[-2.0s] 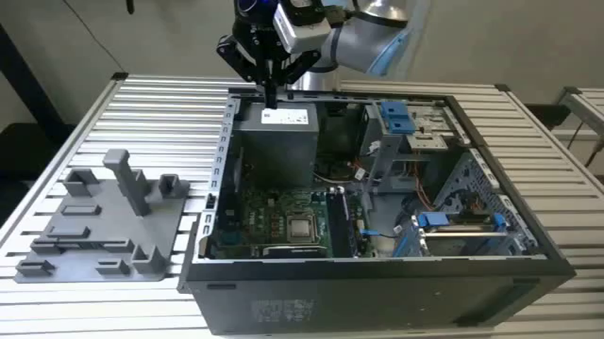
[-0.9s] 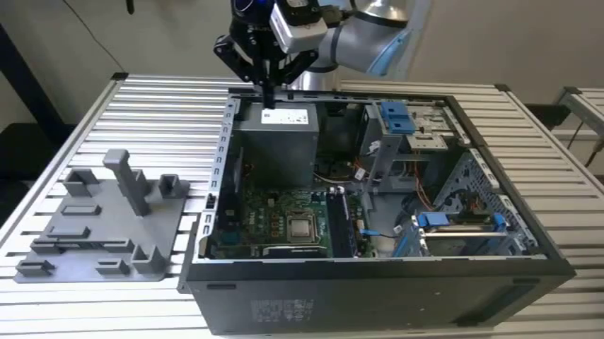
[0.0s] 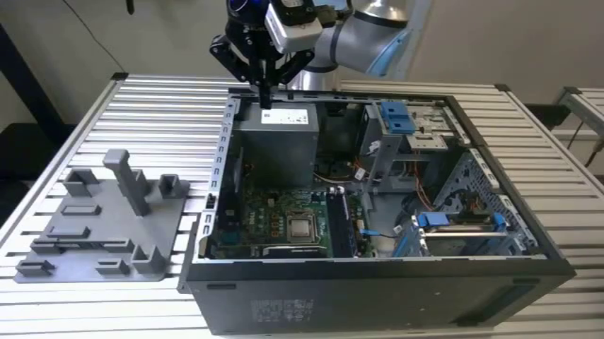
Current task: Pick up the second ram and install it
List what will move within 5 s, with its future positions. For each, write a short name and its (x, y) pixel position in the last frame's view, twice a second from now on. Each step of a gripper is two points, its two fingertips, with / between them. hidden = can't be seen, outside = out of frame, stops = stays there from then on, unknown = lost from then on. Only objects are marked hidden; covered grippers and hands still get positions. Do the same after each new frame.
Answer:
gripper: (266, 105)/(265, 105) (265, 105)/(265, 105) (263, 105)/(262, 105) (260, 105)/(260, 105) (259, 105)/(259, 105) (253, 105)/(252, 105) (242, 105)/(242, 105) (232, 105)/(232, 105) (224, 105)/(224, 105) (216, 105)/(215, 105) (206, 105)/(206, 105)

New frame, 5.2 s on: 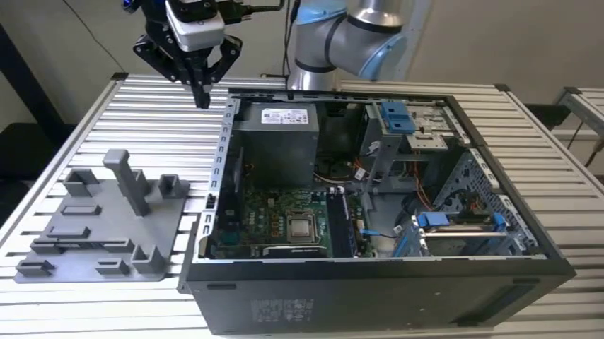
gripper: (203, 105)/(202, 105) (191, 105)/(191, 105) (180, 105)/(180, 105) (170, 105)/(170, 105) (158, 105)/(158, 105) (146, 105)/(145, 105) (134, 105)/(133, 105) (120, 104)/(119, 104) (105, 104)/(104, 104) (89, 105)/(88, 105) (74, 105)/(73, 105)

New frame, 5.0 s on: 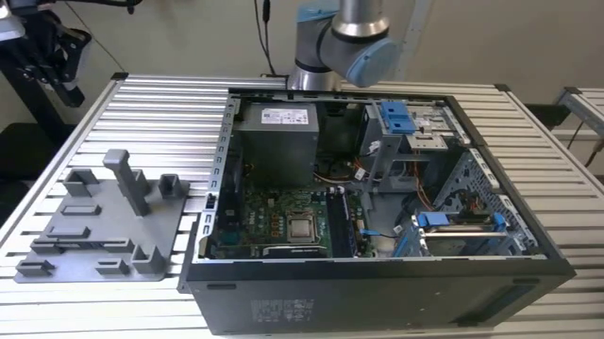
gripper: (74, 105)/(73, 105) (58, 105)/(58, 105) (43, 105)/(42, 105) (29, 105)/(28, 105) (15, 105)/(14, 105) (17, 105)/(17, 105) (35, 106)/(35, 106) (44, 109)/(44, 109) (34, 116)/(34, 116) (33, 123)/(33, 123) (46, 128)/(45, 128)

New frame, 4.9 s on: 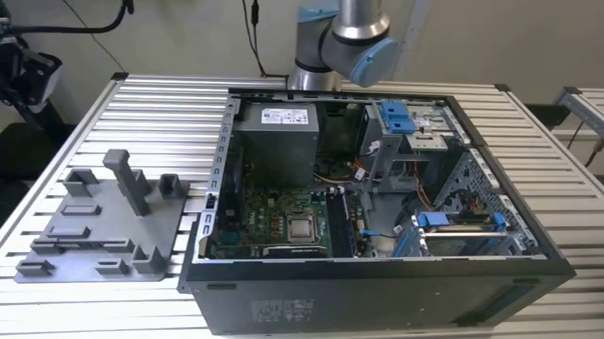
gripper: (43, 127)/(43, 127) (51, 136)/(50, 136) (48, 151)/(48, 151) (45, 164)/(44, 164) stops

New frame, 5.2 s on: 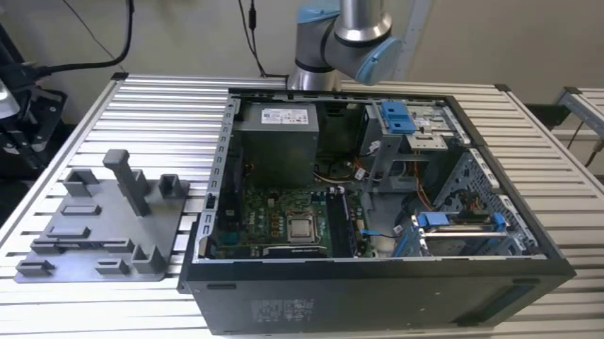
gripper: (42, 165)/(41, 165) (41, 166)/(40, 166) (39, 166)/(38, 166) (37, 167)/(36, 167) (34, 168)/(34, 168) (33, 169)/(32, 169) (30, 169)/(30, 169) (28, 170)/(28, 170) stops

